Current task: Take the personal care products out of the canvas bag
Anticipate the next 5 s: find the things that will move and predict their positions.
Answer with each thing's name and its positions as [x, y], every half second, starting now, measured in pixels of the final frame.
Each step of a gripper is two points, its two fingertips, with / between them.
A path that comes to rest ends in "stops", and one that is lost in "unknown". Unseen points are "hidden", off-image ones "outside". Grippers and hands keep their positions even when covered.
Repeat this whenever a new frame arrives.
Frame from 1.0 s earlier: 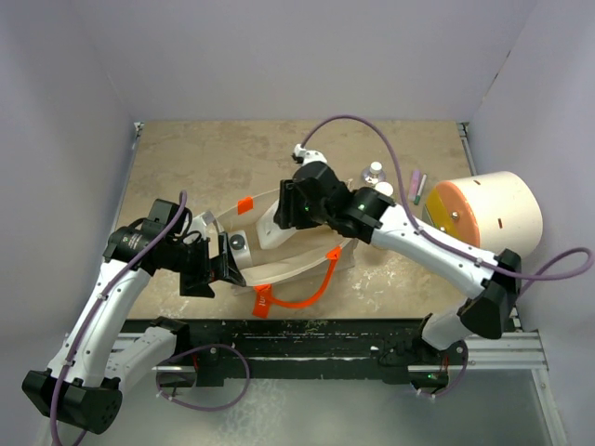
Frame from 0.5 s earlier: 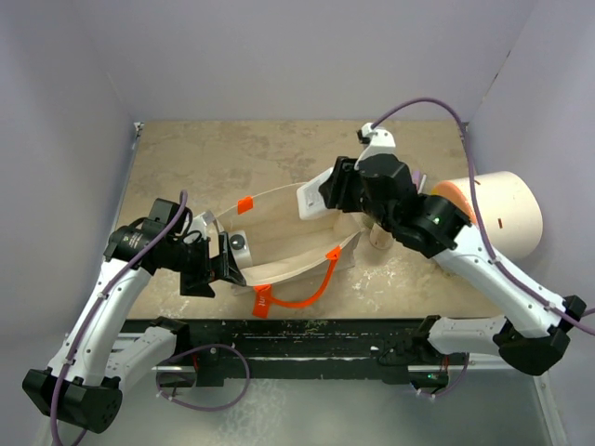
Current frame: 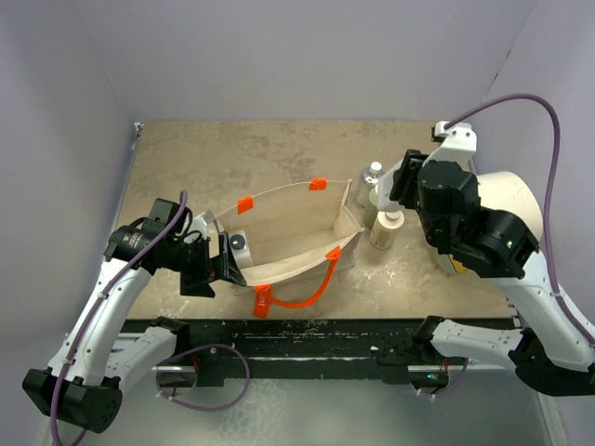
white bottle with dark cap: [393, 187] [392, 235] [390, 251] stops
white bottle with dark cap: [240, 251] [240, 251] [240, 251] [240, 251] [240, 251] [240, 251] [240, 251] [240, 251] hidden hidden [257, 246]
robot's left gripper: [215, 293]/[244, 282] [215, 293]/[244, 282] [214, 290]/[243, 279] [209, 286]/[240, 275] [204, 287]/[235, 276] [204, 288]/[234, 276] [203, 290]/[231, 279] [195, 292]/[226, 280] [194, 293]/[225, 280] [193, 293]/[225, 280] [195, 288]/[227, 275]
robot's right gripper: [396, 171]/[418, 173] [387, 240]/[406, 245] [389, 236]/[405, 242] [388, 237]/[404, 243] [386, 221]/[421, 235] [331, 180]/[369, 176] [234, 245]/[266, 230] [223, 258]/[253, 246] [226, 256]/[253, 250] [238, 252]/[255, 248] [248, 242]/[265, 239]

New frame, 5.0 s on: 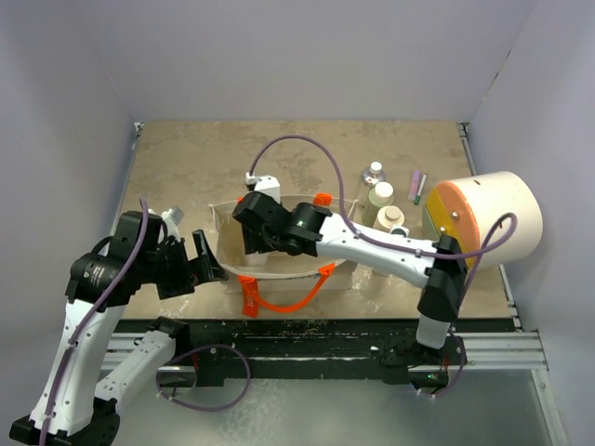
white bottle with dark cap: [257, 246] [285, 223] [344, 201] [417, 203] [426, 242] [405, 268] [401, 273] stops
robot's left gripper: [195, 288]/[227, 275] [197, 282]/[229, 270] [201, 272]/[232, 261] [202, 270]/[233, 259] [202, 270]/[233, 259] [201, 271]/[232, 259] [200, 269]/[232, 258] [201, 268]/[232, 257] [198, 269]/[229, 258] [169, 220]/[205, 210] [114, 170]/[159, 164]
robot's right gripper: [249, 241]/[266, 238] [280, 218]/[299, 217] [345, 192]/[365, 189] [416, 205]/[439, 205] [424, 232]/[445, 236] [405, 253]/[423, 262] [401, 264]/[417, 275] [396, 265]/[412, 275] [392, 256]/[424, 277] [403, 197]/[443, 212] [458, 146]/[497, 159]

